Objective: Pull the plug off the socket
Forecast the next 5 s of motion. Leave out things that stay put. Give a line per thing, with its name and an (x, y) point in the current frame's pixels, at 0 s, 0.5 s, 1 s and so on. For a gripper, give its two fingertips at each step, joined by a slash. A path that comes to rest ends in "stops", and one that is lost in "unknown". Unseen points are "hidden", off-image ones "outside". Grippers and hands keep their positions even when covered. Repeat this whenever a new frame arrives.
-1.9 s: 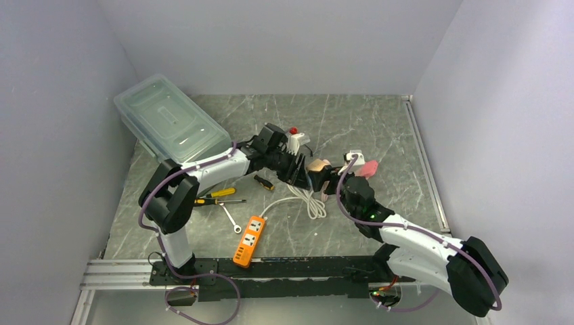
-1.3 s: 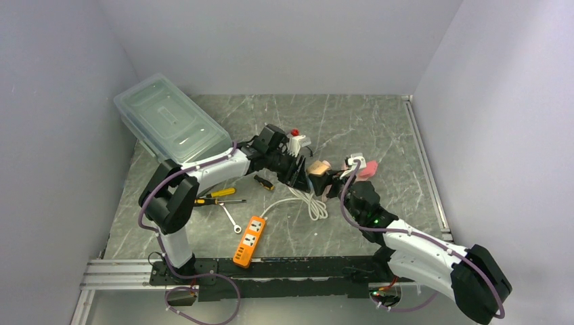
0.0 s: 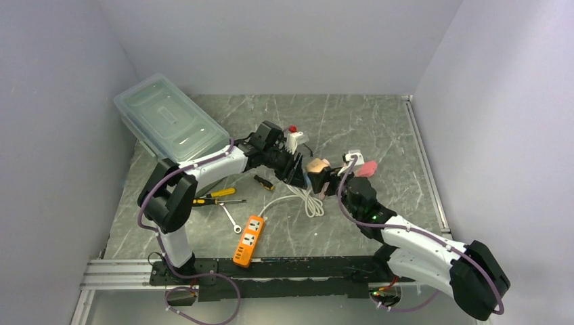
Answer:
small blue plug: (306, 180) (306, 180) (308, 181) (307, 180) (307, 181) (309, 180) (307, 180) (293, 165) hidden hidden hidden
tan cube socket: (317, 167) (317, 166) (318, 168) (318, 166) (318, 167) (320, 167) (326, 166) stops
orange power strip: (249, 241) (249, 241) (249, 241) (249, 241) (249, 241) (250, 240) (254, 234) (257, 229) stops
robot's left gripper: (301, 183)/(306, 187) (302, 183)/(307, 187) (301, 184)/(307, 188) (301, 181)/(307, 186) (300, 182)/(307, 186) (302, 182)/(308, 186) (300, 184)/(306, 189) (288, 175)/(295, 179) (268, 146)/(277, 149) (263, 153)/(272, 156) (264, 153)/(274, 157)
robot's right gripper: (311, 172)/(328, 169) (311, 170)/(328, 169) (312, 174)/(328, 170) (312, 170)/(329, 169) (312, 173)/(329, 170) (314, 172)/(331, 171) (324, 168)/(342, 170) stops

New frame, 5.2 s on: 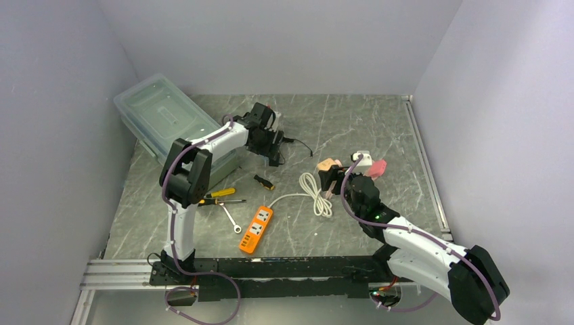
tan cube socket: (329, 167) (329, 166) (320, 166) (309, 166) (302, 168) (300, 169) (299, 171) (293, 173) (276, 169) stops
square pink plug: (379, 167) (378, 167) hidden hidden hidden hidden hidden (336, 195) (321, 193) stops
round pink socket: (369, 171) (367, 171) hidden hidden (336, 190) (334, 192) (332, 192) (328, 193) (313, 191) stops
orange power strip: (257, 229) (257, 229) (250, 227) (242, 229) (237, 233) (236, 233) (235, 233) (232, 234) (225, 236) stops
bundled white cord: (316, 195) (315, 194) (302, 194) (287, 197) (277, 201) (274, 200) (272, 200) (268, 201) (257, 198) stops
coiled pink cord: (331, 189) (331, 188) (318, 187) (303, 188) (293, 191) (289, 191) (287, 192) (282, 194) (270, 193) stops
silver wrench: (231, 218) (231, 218) (230, 218) (228, 219) (226, 219) (225, 219) (224, 219) (222, 220) (217, 220) stops
robot's left gripper: (261, 154)/(277, 159) (265, 143)/(283, 151) (272, 151)/(287, 165) (287, 166)/(299, 180) (291, 169)/(302, 182) (294, 174)/(303, 181) (296, 176)/(304, 183) (283, 179)/(294, 184) (268, 176)/(279, 179) stops
robot's right gripper: (321, 171)/(339, 170) (320, 171)/(338, 169) (318, 157)/(333, 163) (306, 165)/(318, 175) (300, 165)/(311, 176) (296, 164)/(306, 176) (302, 163)/(313, 178) (333, 148)/(349, 165) (334, 181)/(356, 194) (314, 196)/(326, 202) (313, 189)/(321, 193)

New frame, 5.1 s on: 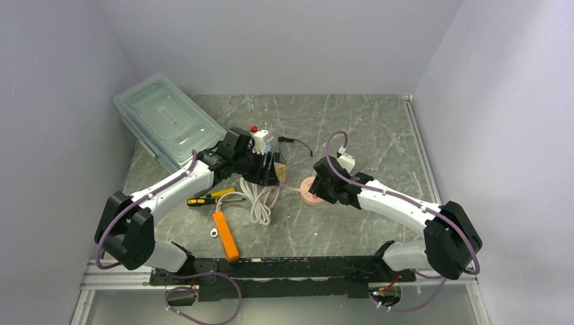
tan cube socket: (276, 172) (268, 175) (259, 178) (250, 181) (246, 185) (242, 188) stops
square pink plug: (319, 192) (315, 184) (311, 174) (306, 164) (306, 164) (306, 165) (307, 168) stops
round pink socket: (313, 191) (309, 182) (304, 172) (300, 162) (297, 162) (295, 163) (297, 168) (301, 172) stops
orange power strip: (225, 236) (224, 239) (223, 242) (222, 245) (221, 248) (220, 250) stops
bundled white cord: (257, 202) (256, 205) (256, 208) (256, 211) (253, 214) (250, 218) (247, 221) stops
coiled pink cord: (271, 195) (272, 195) (274, 195) (276, 196) (273, 198) (269, 199) (268, 204) (268, 208) stops
robot's left gripper: (267, 180)/(279, 183) (263, 186)/(278, 192) (261, 153)/(283, 161) (273, 165)/(289, 170) (279, 168)/(288, 172) (284, 171)/(285, 172) (288, 177)/(291, 179) stops
robot's right gripper: (312, 189)/(321, 194) (318, 191)/(321, 193) (313, 182)/(317, 182) (304, 173)/(308, 171) (302, 180)/(305, 178) (302, 177)/(305, 175) (300, 178)/(308, 175) (305, 177)/(308, 176) stops

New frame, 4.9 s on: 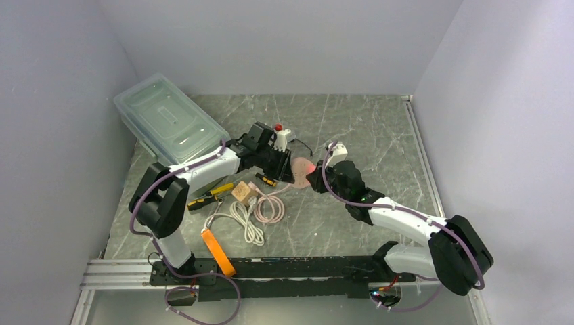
tan cube socket: (242, 192) (242, 193) (242, 193) (240, 194) (236, 194) (235, 194) (236, 194) (239, 194) (247, 194) (262, 195) (265, 195)
square pink plug: (311, 170) (309, 173) (309, 173) (310, 173) (315, 170) (314, 165) (312, 155) (305, 161) (303, 161) hidden (303, 161)
round pink socket: (302, 172) (301, 176) (301, 176) (297, 176) (290, 172) (289, 167) (289, 162) (294, 168) (307, 184) (322, 201) (325, 204)
bundled white cord: (247, 224) (246, 224) (245, 225) (244, 225) (242, 225) (242, 223) (243, 222) (243, 222) (245, 224) (256, 226) (258, 226)
coiled pink cord: (269, 209) (267, 212) (267, 212) (264, 212) (261, 209) (262, 206) (265, 201) (266, 205) (268, 215) (279, 220) (281, 220)
robot's left gripper: (288, 179)/(293, 181) (287, 184)/(292, 185) (288, 181)/(293, 183) (285, 185)/(290, 187) (277, 177)/(282, 179) (278, 176)/(283, 178) (277, 170)/(282, 172) (280, 173)/(284, 175) (295, 190)/(299, 193) (308, 199)/(318, 206) (279, 164)/(300, 174)
robot's right gripper: (308, 175)/(312, 175) (305, 180)/(309, 179) (308, 178)/(312, 177) (304, 183)/(308, 182) (312, 174)/(315, 174) (317, 170)/(320, 170) (302, 155)/(305, 156) (295, 155)/(309, 159) (323, 141)/(344, 147) (339, 150)/(362, 154) (321, 158)/(338, 157)

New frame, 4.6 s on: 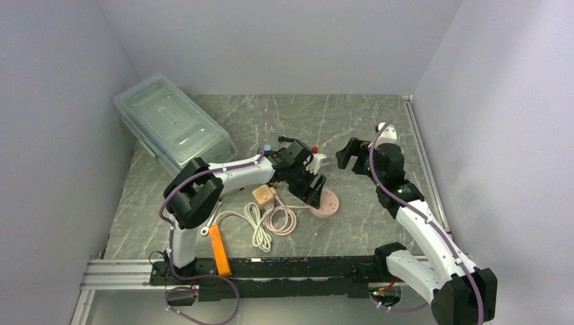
tan cube socket: (264, 196) (265, 195) (266, 195) (265, 196) (266, 197) (280, 181) (289, 171) (285, 174) (283, 175) stops
round pink socket: (325, 203) (325, 205) (325, 206) (324, 206) (325, 206) (334, 209) (340, 212) (339, 213) (339, 214) (339, 214) (333, 215)
orange power strip: (220, 250) (220, 250) (220, 250) (220, 250) (220, 250) (224, 238) (227, 228) stops
bundled white cord: (257, 226) (258, 226) (258, 226) (258, 226) (258, 226) (270, 208) (280, 196) stops
coiled pink cord: (281, 220) (281, 220) (281, 220) (281, 220) (281, 219) (292, 205) (300, 196) (300, 199) (297, 201) (297, 201) (294, 196)
robot's left gripper: (306, 199)/(319, 207) (271, 161)/(293, 170) (246, 207)/(268, 202) (252, 205)/(273, 198) (256, 202)/(276, 195) (264, 175)/(284, 172) (274, 172)/(290, 168) (278, 174)/(294, 170) (280, 172)/(296, 168) (282, 174)/(295, 171) (279, 172)/(291, 171)
robot's right gripper: (337, 153)/(361, 157) (318, 159)/(333, 158) (289, 194)/(296, 191) (277, 202)/(283, 200) (276, 202)/(277, 202) (292, 181)/(293, 181) (307, 179)/(307, 179) (303, 181)/(303, 181) (299, 182)/(299, 182) (301, 182)/(301, 182) (292, 180)/(308, 174)

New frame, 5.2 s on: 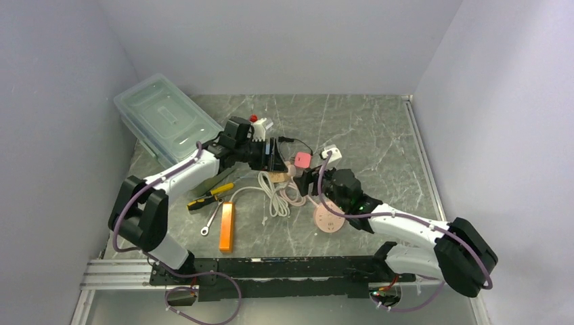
robot's right gripper: (293, 178)/(310, 171) (288, 188)/(296, 182) (291, 187)/(295, 184) (292, 185)/(293, 185) (295, 185)/(296, 185) (288, 182)/(288, 182) (289, 181)/(289, 181) (293, 184)/(294, 184) (294, 184)/(295, 184) (287, 178)/(288, 178) (295, 186)/(296, 186)

